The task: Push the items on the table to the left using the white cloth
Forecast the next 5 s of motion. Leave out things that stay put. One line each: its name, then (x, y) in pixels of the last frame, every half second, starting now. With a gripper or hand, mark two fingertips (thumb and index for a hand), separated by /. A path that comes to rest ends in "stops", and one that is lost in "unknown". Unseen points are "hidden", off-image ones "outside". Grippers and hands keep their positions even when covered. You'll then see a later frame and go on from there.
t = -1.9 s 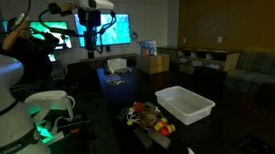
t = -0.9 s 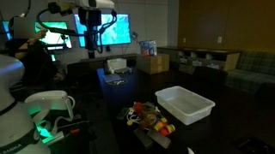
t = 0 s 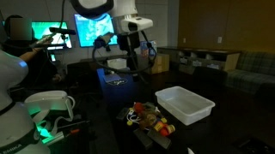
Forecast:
white cloth: (190, 151) (190, 151) (190, 151) hidden hidden hidden hidden hidden hidden hidden (138, 141)
human hand on the right: (49, 38)/(53, 39) (52, 52)/(55, 53) (51, 62)/(54, 64) (49, 72)/(53, 74) (49, 78)/(53, 80) (45, 78)/(48, 80) (40, 76)/(43, 78) (35, 75)/(38, 76) (43, 72)/(46, 74) (52, 72)/(56, 74) (58, 69)/(62, 71)
gripper: (137, 81)/(136, 71) (153, 102)/(149, 90) (166, 128)/(161, 113) outside/(176, 136) outside outside outside outside outside outside (128, 138)/(128, 138)

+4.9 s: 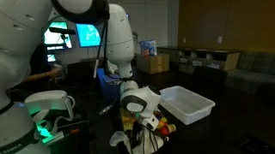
white cloth: (140, 142) (130, 129) (127, 118) (122, 111) (125, 108) (132, 108) (148, 120) (160, 133) (159, 150) (162, 151) (161, 143)
brown plush toy: (148, 115) (149, 113) (147, 109) (145, 106) (145, 106) (146, 106) hidden hidden hidden hidden (146, 106)
red toy fruit: (164, 130) (164, 131) (163, 131) (163, 131) (163, 131) (163, 131) hidden hidden hidden hidden (165, 124)
grey rectangular eraser: (158, 136) (156, 135) (154, 137) (153, 138) (153, 139) (153, 139) (153, 139) (153, 139) hidden hidden hidden
human hand on the right: (57, 70)/(61, 71) (62, 68)/(66, 70) (65, 66)/(69, 68) (64, 62)/(68, 63) (57, 57)/(61, 58) (50, 54)/(53, 56) (48, 61)/(52, 63) (48, 69)/(52, 70) (54, 77)/(58, 78) (58, 75)/(62, 76) (63, 71)/(67, 72)
gripper: (130, 141)/(130, 141) (122, 127)/(122, 127) (123, 115)/(123, 115) (119, 107)/(119, 107) (120, 102)/(120, 102) (128, 101)/(128, 101) (146, 108)/(146, 108) (155, 127)/(155, 127) outside outside (156, 143)/(156, 143)

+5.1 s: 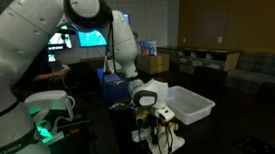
white cloth: (161, 140) (151, 127) (140, 116) (135, 109) (135, 106) (144, 111) (162, 122) (181, 132) (192, 136) (184, 134) (171, 124)
brown plush toy: (146, 106) (146, 105) (148, 101) (148, 99) stops
yellow tub with orange lid: (162, 123) (159, 114) (153, 110) (149, 109) stops
red toy fruit: (165, 124) (165, 121) (165, 120) (165, 120) (165, 120) (165, 120) hidden hidden (165, 120) (164, 120) (150, 115)
human hand on the right: (64, 70)/(68, 71) (68, 68)/(72, 70) (71, 67)/(75, 68) (68, 62)/(72, 62) (59, 56)/(63, 57) (53, 55)/(56, 56) (61, 61)/(65, 63) (69, 67)/(72, 69) (72, 72)/(75, 73) (70, 71)/(74, 72) (72, 67)/(76, 68)
gripper: (153, 139)/(153, 139) (144, 126)/(144, 126) (135, 115)/(135, 115) (130, 107)/(130, 107) (132, 103)/(132, 103) (137, 107)/(137, 107) (154, 119)/(154, 119) (178, 127)/(178, 127) (187, 132)/(187, 132) (177, 133)/(177, 133) (164, 121)/(164, 121)

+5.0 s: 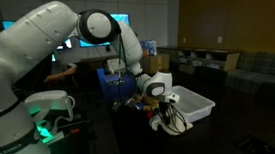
white cloth: (171, 124) (158, 114) (153, 111) (147, 108) (144, 106) (151, 113) (155, 116) (153, 113) (148, 106) (145, 99) (144, 94)
yellow tub with orange lid: (148, 108) (143, 106) (139, 105) (136, 105) (133, 105) stops
red toy fruit: (150, 115) (141, 111) (137, 110) (132, 109) (128, 108) stops
grey rectangular eraser: (130, 106) (129, 105) (128, 105) (126, 104) (124, 104) stops
dark eraser with blue side: (138, 106) (136, 104) (131, 103) (126, 101) (122, 99) stops
human hand on the right: (72, 67)/(76, 68) (73, 66)/(76, 67) (70, 65)/(74, 66) (68, 64)/(72, 66) (66, 64)/(70, 65) (67, 66)/(71, 67) (72, 67)/(76, 69) (76, 67)/(80, 68) (77, 65)/(81, 65) (74, 59)/(78, 60) (66, 52)/(70, 53)
gripper: (164, 121)/(164, 121) (151, 113)/(151, 113) (142, 108)/(142, 108) (138, 102)/(138, 102) (140, 103)/(140, 103) (150, 115)/(150, 115) (156, 118)/(156, 118) (153, 113)/(153, 113) (146, 107)/(146, 107) (139, 98)/(139, 98) (143, 91)/(143, 91)

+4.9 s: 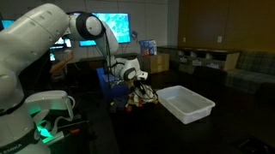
white cloth: (144, 94) (146, 94) (139, 107) (129, 116) (117, 117) (112, 115) (118, 112) (125, 108) (127, 103) (125, 98) (130, 85)
red toy fruit: (128, 109) (128, 109) hidden hidden hidden (128, 109) hidden hidden (138, 101) stops
human hand on the right: (70, 53)/(73, 54) (56, 50)/(60, 51) (52, 55)/(56, 56) (52, 59)/(56, 60) (58, 61)/(61, 63) (63, 64)/(67, 65) (67, 65)/(71, 66) (71, 63)/(75, 64) (71, 61)/(75, 62) (68, 51)/(72, 52) (68, 46)/(72, 47)
gripper: (142, 92)/(142, 92) (145, 91)/(145, 91) (142, 101)/(142, 101) (127, 116)/(127, 116) (108, 116)/(108, 116) (107, 110)/(107, 110) (118, 109)/(118, 109) (124, 106)/(124, 106) (126, 99)/(126, 99) (125, 94)/(125, 94) (129, 80)/(129, 80)

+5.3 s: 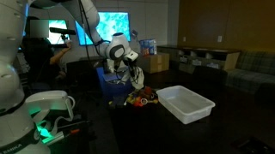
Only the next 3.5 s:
white cloth: (134, 77) (148, 74) (166, 75) (176, 84) (184, 98) (186, 104) stops
human hand on the right: (68, 43)/(72, 44) (80, 44)/(83, 45) (92, 50)/(96, 51) (101, 56)/(105, 57) (90, 52)/(94, 52) (70, 64)/(74, 65) (60, 76)/(64, 78) (58, 76)/(61, 78)
gripper: (134, 74)/(134, 74) (147, 70)/(147, 70) (166, 70)/(166, 70) (176, 81)/(176, 80) (191, 87)/(187, 83) (192, 81)/(186, 75) (174, 73)/(169, 67) (153, 72)/(149, 65)

